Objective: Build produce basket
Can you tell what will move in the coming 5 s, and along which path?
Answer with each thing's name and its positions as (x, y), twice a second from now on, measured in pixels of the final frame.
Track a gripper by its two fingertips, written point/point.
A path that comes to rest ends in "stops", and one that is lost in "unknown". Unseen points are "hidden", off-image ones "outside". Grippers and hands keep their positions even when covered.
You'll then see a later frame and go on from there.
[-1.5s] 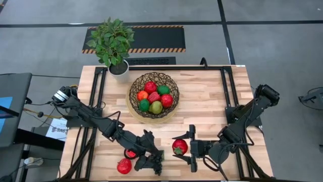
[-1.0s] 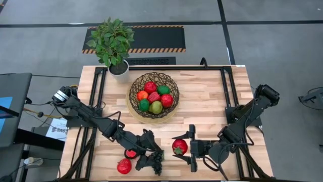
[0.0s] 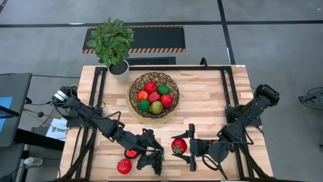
red strawberry with green leaves: (179, 146) (177, 144) (175, 142) (173, 138) (172, 139) (170, 137) (170, 136) (169, 135) (160, 121) (149, 99) (147, 95)
robot's left gripper: (163, 150)/(162, 163) (165, 143)/(166, 155) (170, 136)/(170, 149) (172, 132)/(173, 143) (173, 135)/(172, 147) (173, 135)/(172, 144) (173, 135)/(172, 143) (172, 133)/(172, 142) (162, 116)/(166, 124) (141, 88)/(149, 97) (142, 90)/(149, 100)
robot's right gripper: (172, 154)/(172, 138) (171, 153)/(172, 137) (168, 149)/(168, 134) (165, 145)/(166, 129) (164, 144)/(164, 129) (162, 142)/(161, 127) (163, 143)/(161, 128) (167, 141)/(167, 124) (183, 135)/(185, 119) (186, 139)/(188, 123) (186, 139)/(189, 123)

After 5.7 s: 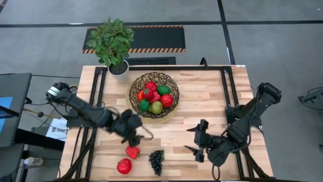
red bell pepper: (132, 151) (132, 151) (132, 151) (133, 150) (135, 149) (137, 146) (141, 140) (143, 139) stops
red pomegranate: (124, 166) (124, 166) (124, 166) (128, 171) (132, 175) (131, 177) (137, 174) (134, 177) stops
robot's left gripper: (140, 122)/(144, 135) (123, 141)/(128, 153) (115, 150)/(121, 161) (116, 152)/(123, 164) (123, 146)/(130, 157) (132, 140)/(137, 152) (137, 133)/(140, 146) (143, 133)/(140, 146) (149, 132)/(142, 144) (146, 133)/(140, 144) (145, 133)/(141, 141)
robot's right gripper: (184, 145)/(187, 130) (152, 156)/(154, 140) (135, 155)/(138, 140) (130, 148)/(134, 134) (134, 154)/(138, 139) (140, 158)/(143, 142) (146, 164)/(148, 149) (156, 168)/(157, 152) (160, 167)/(162, 152) (162, 169)/(164, 153) (163, 169)/(165, 154)

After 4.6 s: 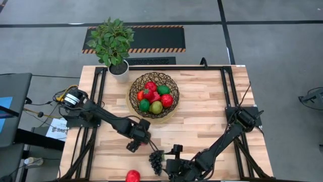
red bell pepper: (143, 139) (143, 138) (154, 131) (162, 118) (160, 92) (160, 88) (160, 84) (160, 81) stops
robot's left gripper: (147, 132)/(141, 144) (145, 132)/(141, 140) (157, 123)/(155, 133) (164, 115)/(164, 127) (159, 86)/(164, 95) (156, 78)/(162, 86) (161, 87)/(164, 99) (148, 153)/(145, 170) (139, 175)/outside (133, 164)/(129, 178) (132, 150)/(131, 164)
robot's right gripper: (163, 169)/(165, 153) (164, 170)/(166, 154) (181, 152)/(185, 136) (205, 121)/(211, 106) (204, 114)/(212, 102) (204, 115)/(211, 103) (203, 118)/(210, 106) (202, 120)/(209, 108) stops

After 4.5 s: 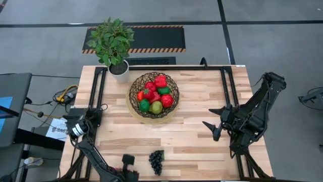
red pomegranate: hidden hidden hidden (118, 150) (118, 151) (122, 152) (138, 137) (147, 115) (157, 93) (163, 87) (164, 88)
robot's left gripper: (133, 164)/(129, 178) (132, 150)/(131, 164) (117, 146)/(123, 160) (116, 141)/(123, 152) (117, 143)/(124, 154) (120, 146)/(127, 156) (139, 129)/(146, 139) (150, 104)/(157, 115) (153, 82)/(162, 91) (165, 78)/(173, 87) (166, 79)/(175, 89)

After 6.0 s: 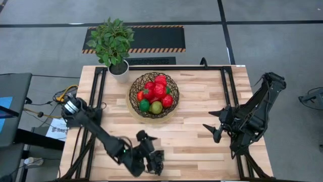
dark grape bunch: (156, 162) (156, 162) (154, 161) (152, 160) (152, 160) (149, 157) (144, 137) (135, 98) (137, 87) (144, 90) (154, 100)
robot's left gripper: (158, 137)/(164, 153) (158, 150)/(164, 164) (152, 149)/(160, 160) (152, 150)/(157, 157) (153, 151)/(157, 158) (154, 150)/(158, 158) (147, 135)/(152, 144) (140, 89)/(146, 97) (125, 66)/(132, 71) (150, 81)/(156, 86) (159, 94)/(163, 100)

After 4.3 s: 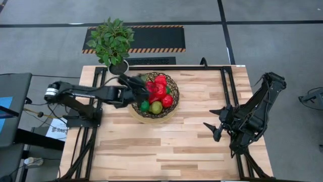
dark grape bunch: (140, 86) (150, 96) (158, 104) (160, 104) stops
robot's left gripper: (137, 75)/(144, 79) (158, 91)/(163, 96) (158, 94)/(163, 102) (161, 96)/(168, 108) (159, 112)/(161, 127) (139, 99)/(136, 115) (131, 94)/(128, 106) (134, 96)/(131, 106) (132, 103)/(127, 113) (129, 95)/(126, 105) (129, 94)/(129, 104)
robot's right gripper: (203, 123)/(209, 110) (203, 123)/(209, 110) (203, 123)/(209, 111) (203, 124)/(209, 112) (201, 116)/(207, 105) (216, 99)/(219, 86) (219, 94)/(218, 83) (213, 98)/(214, 90) (207, 109)/(206, 99) (210, 104)/(210, 93) (207, 106)/(207, 94)

